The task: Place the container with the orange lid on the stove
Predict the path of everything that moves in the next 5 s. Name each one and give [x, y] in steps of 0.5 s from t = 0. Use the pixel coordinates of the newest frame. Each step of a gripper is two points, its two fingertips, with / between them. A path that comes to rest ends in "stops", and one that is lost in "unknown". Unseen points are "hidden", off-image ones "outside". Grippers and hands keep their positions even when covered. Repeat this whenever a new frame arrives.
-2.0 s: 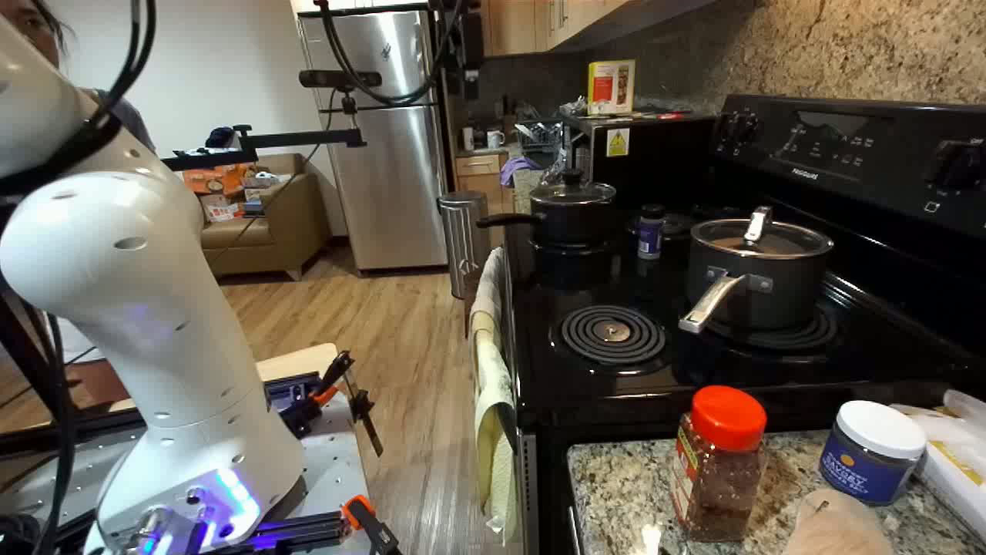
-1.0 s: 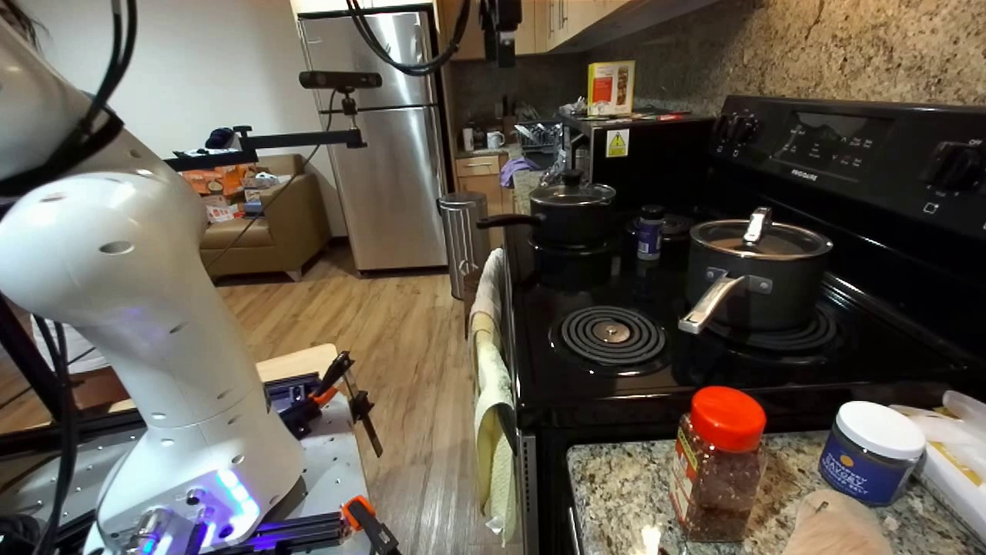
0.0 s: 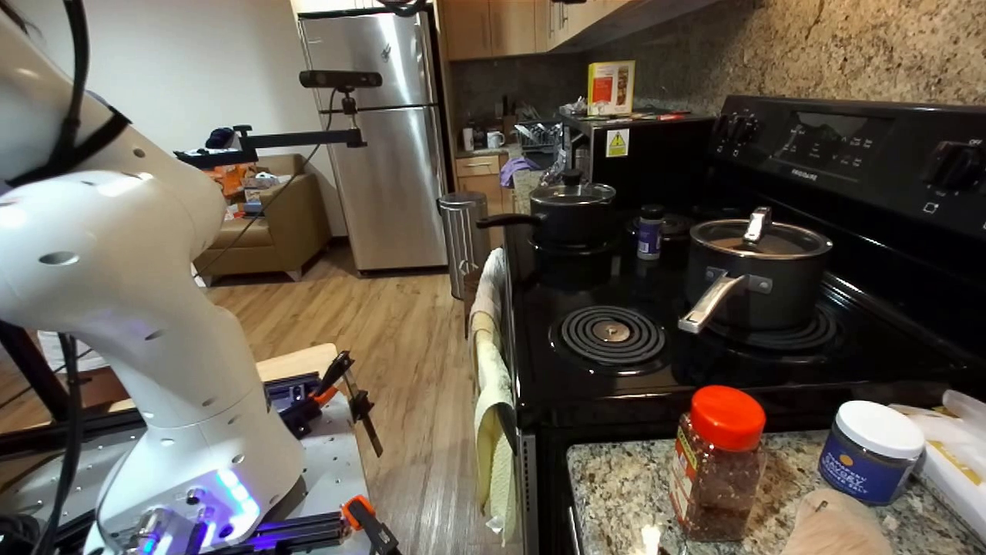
black robot gripper: outside outside outside outside outside [700, 350]/[684, 298] [704, 369]/[673, 308] [770, 378]/[699, 306] [829, 384]/[723, 302] [801, 382]/[712, 306] [836, 406]/[725, 320]

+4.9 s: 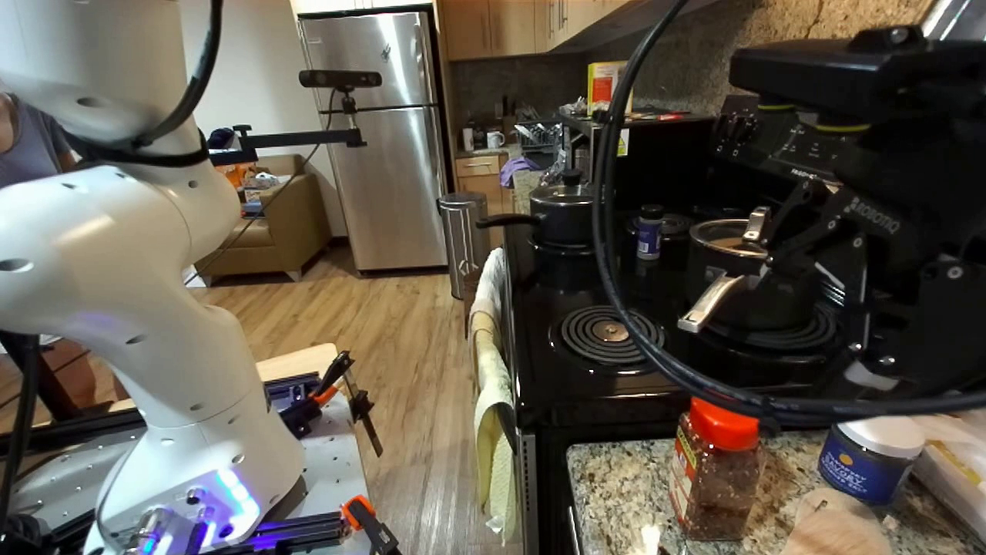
spice container with orange lid: [718, 464] [718, 464] [718, 464] [719, 465] [729, 472] [730, 464] [718, 409] [707, 366] [699, 301] [672, 200] [641, 200]
black robot gripper: [841, 402]/[729, 316] [806, 428]/[702, 346] [774, 452]/[681, 375] [766, 465]/[692, 402] [760, 463]/[710, 424] [762, 450]/[708, 410] [752, 383]/[690, 345] [737, 328]/[675, 297] [728, 254]/[664, 232] [700, 150]/[637, 146] [664, 152]/[611, 152]

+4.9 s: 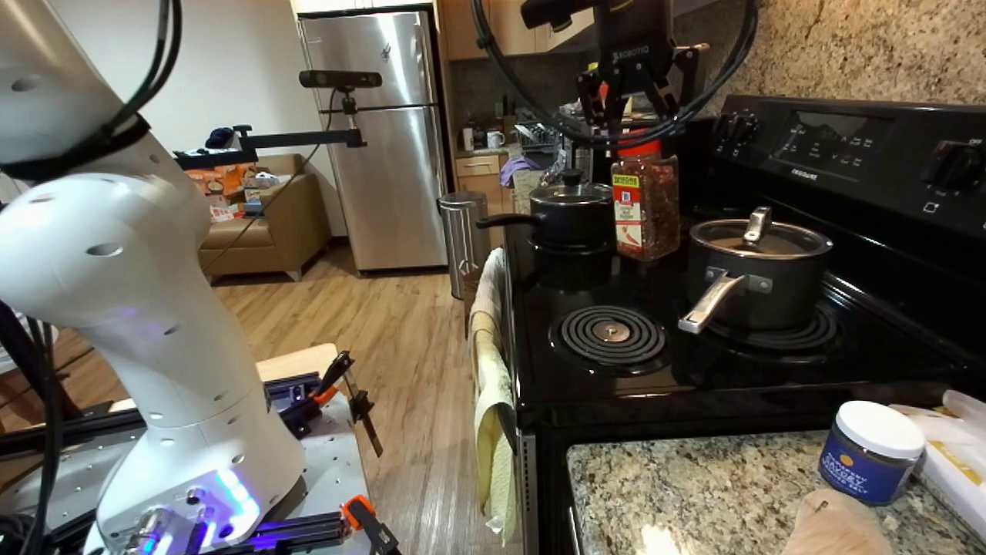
spice container with orange lid: [646, 197] [612, 216] [583, 231] [584, 233] [586, 235] [589, 236] [600, 235] [610, 235] stops
black robot gripper: [669, 150]/[615, 150] [631, 171]/[587, 170] [599, 190]/[564, 189] [600, 196]/[566, 194] [600, 201]/[567, 199] [604, 205]/[570, 203] [619, 205]/[578, 202] [634, 205]/[585, 201] [627, 206]/[577, 201] [588, 208]/[543, 201] [550, 211]/[510, 202]

